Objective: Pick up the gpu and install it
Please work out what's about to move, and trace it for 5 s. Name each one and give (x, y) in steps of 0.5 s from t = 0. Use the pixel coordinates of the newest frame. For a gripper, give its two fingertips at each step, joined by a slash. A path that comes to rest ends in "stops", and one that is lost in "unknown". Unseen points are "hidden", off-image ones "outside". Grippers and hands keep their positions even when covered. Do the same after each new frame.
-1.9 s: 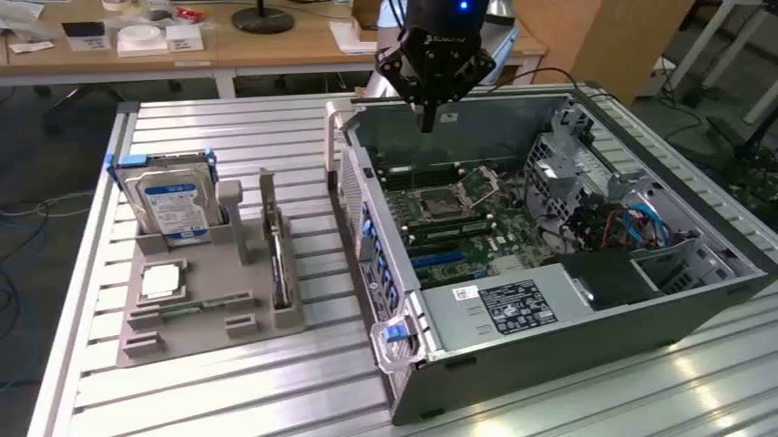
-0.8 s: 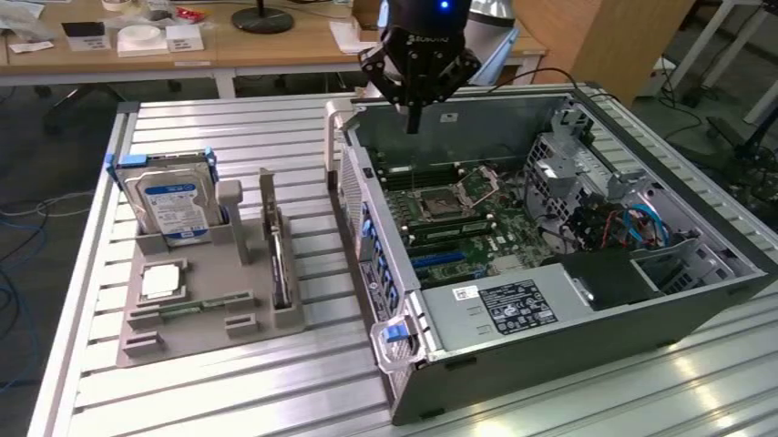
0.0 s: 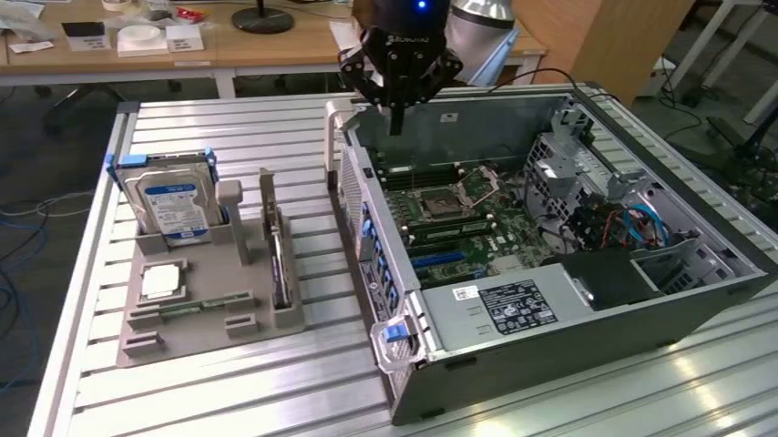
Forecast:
gripper: (394, 132)/(394, 132) (383, 133)/(382, 133) (371, 134)/(370, 134) (359, 135)/(359, 135) (346, 136)/(346, 136) (333, 137)/(332, 137) (318, 139)/(318, 139) (303, 140)/(302, 140) (285, 142)/(285, 142) (265, 144)/(265, 144) (248, 145)/(247, 145)

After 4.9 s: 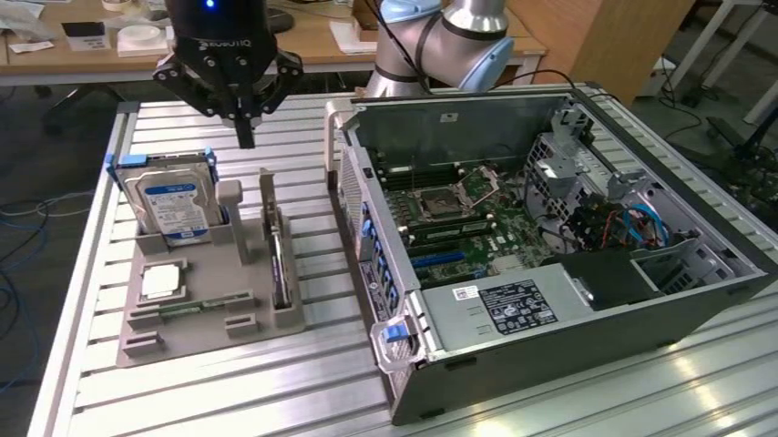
gripper: (249, 145)/(249, 145) (248, 145)/(247, 145) (248, 145)/(247, 145) (248, 145)/(247, 145) (256, 145)/(239, 146) (264, 144)/(230, 146) (272, 142)/(221, 145) (278, 144)/(213, 149) (279, 151)/(214, 157) (280, 160)/(216, 167) (282, 167)/(219, 175)

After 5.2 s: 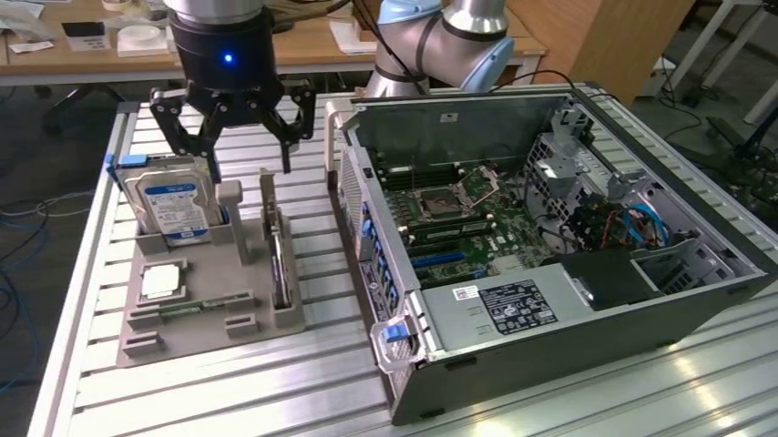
gripper: (283, 169)/(220, 178) (284, 178)/(222, 187) (286, 186)/(225, 197) (287, 195)/(227, 206) (291, 202)/(231, 213) (292, 206)/(233, 218) (292, 210)/(235, 222) (293, 216)/(236, 227) (293, 221)/(237, 232) (294, 227)/(239, 236) (295, 232)/(240, 240)

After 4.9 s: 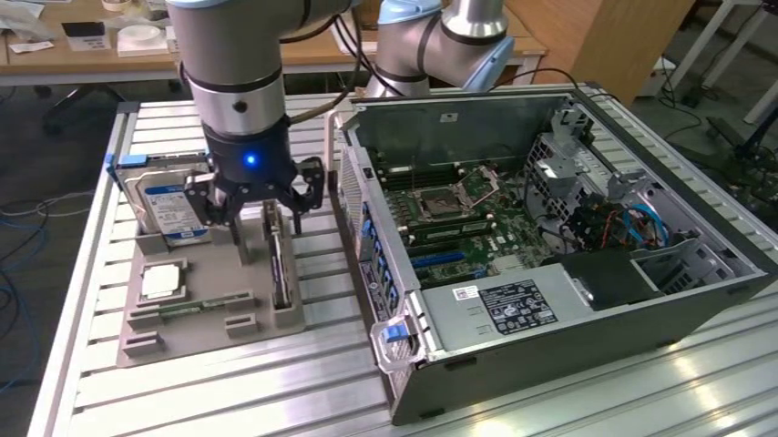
gripper: (295, 231)/(240, 240) (295, 236)/(241, 244) (297, 240)/(243, 248) (298, 245)/(245, 251) (298, 250)/(246, 255) (299, 254)/(248, 259) (301, 258)/(250, 263) (301, 259)/(250, 263) (301, 259)/(251, 263) (294, 260)/(258, 263) (294, 260)/(258, 263)

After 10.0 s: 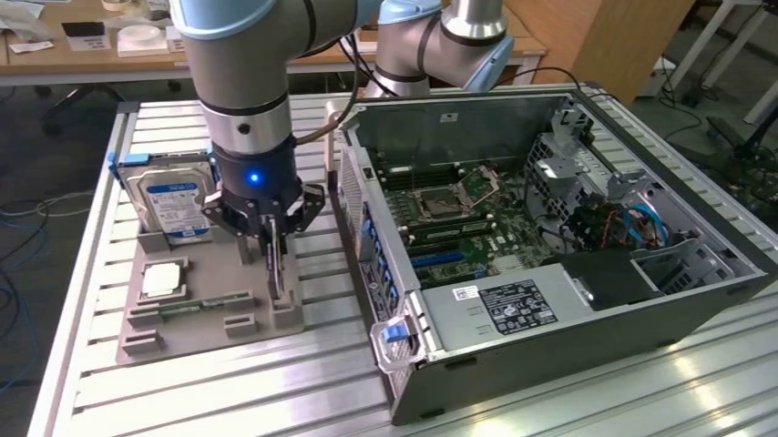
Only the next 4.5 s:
graphics card: (274, 244) (273, 243) (273, 242) (273, 241) (272, 241) (271, 238) (270, 234) (270, 230) (269, 227) (268, 224)
gripper: (282, 250)/(267, 252) (282, 250)/(267, 252) (282, 249)/(266, 250) (281, 248)/(266, 249) (281, 247)/(266, 249) (281, 246)/(266, 247) (280, 241)/(265, 242) (280, 237)/(264, 239) stops

